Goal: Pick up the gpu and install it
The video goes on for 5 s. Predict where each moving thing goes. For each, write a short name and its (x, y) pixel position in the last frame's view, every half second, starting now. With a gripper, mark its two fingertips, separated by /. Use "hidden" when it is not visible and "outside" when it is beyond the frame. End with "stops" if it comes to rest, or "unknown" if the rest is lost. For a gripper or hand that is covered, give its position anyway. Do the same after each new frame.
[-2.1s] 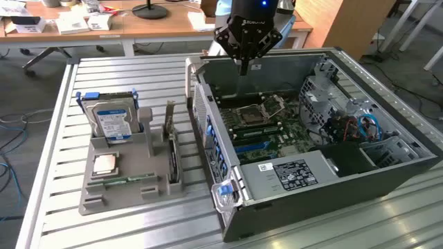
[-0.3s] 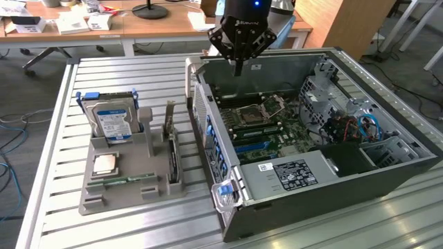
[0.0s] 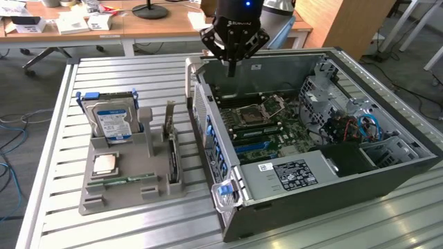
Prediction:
gripper: (230, 73)/(229, 73) (215, 75)/(214, 75) (205, 77)/(204, 77) (197, 79)/(197, 79) (186, 80)/(186, 80) (176, 81)/(176, 81) (175, 81)/(175, 81) (174, 82)/(174, 82) (173, 86)/(173, 87) (172, 91)/(172, 91) (172, 96)/(172, 97)

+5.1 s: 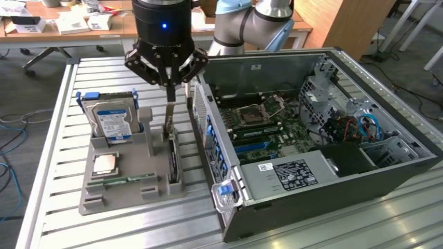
gripper: (172, 98)/(172, 98) (173, 103)/(173, 103) (174, 108)/(173, 108) (174, 108)/(173, 108) (174, 108)/(173, 108) (174, 108)/(173, 108) (178, 107)/(169, 108) (183, 107)/(164, 108) (183, 109)/(164, 110) (183, 112)/(165, 114) (183, 115)/(165, 117)

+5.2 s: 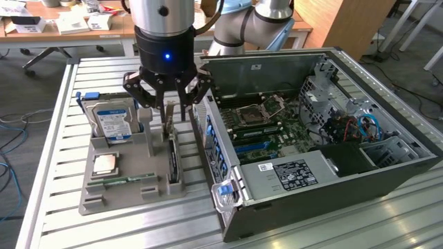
gripper: (183, 117)/(165, 118) (183, 120)/(166, 122) (183, 123)/(166, 125) (183, 126)/(166, 128) (183, 128)/(167, 130) (183, 129)/(167, 130) (183, 131)/(167, 133) (183, 134)/(167, 136) (183, 137)/(168, 139) stops

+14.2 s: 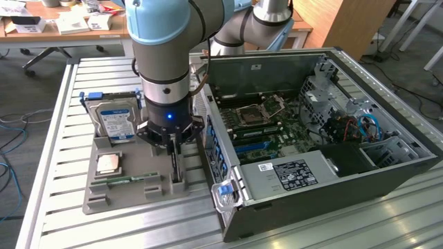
graphics card: (174, 149) (174, 149) (174, 148) (174, 145) (173, 141) (173, 138) (173, 132) (172, 126) (172, 119) (171, 112) (171, 105)
gripper: (179, 149)/(171, 150) (179, 149)/(171, 150) (179, 148)/(171, 149) (178, 145)/(171, 146) (178, 140)/(170, 141) (178, 134)/(170, 135) (177, 128)/(169, 129) (177, 121)/(168, 122) (176, 113)/(167, 114) (176, 105)/(167, 106) (176, 97)/(166, 98)

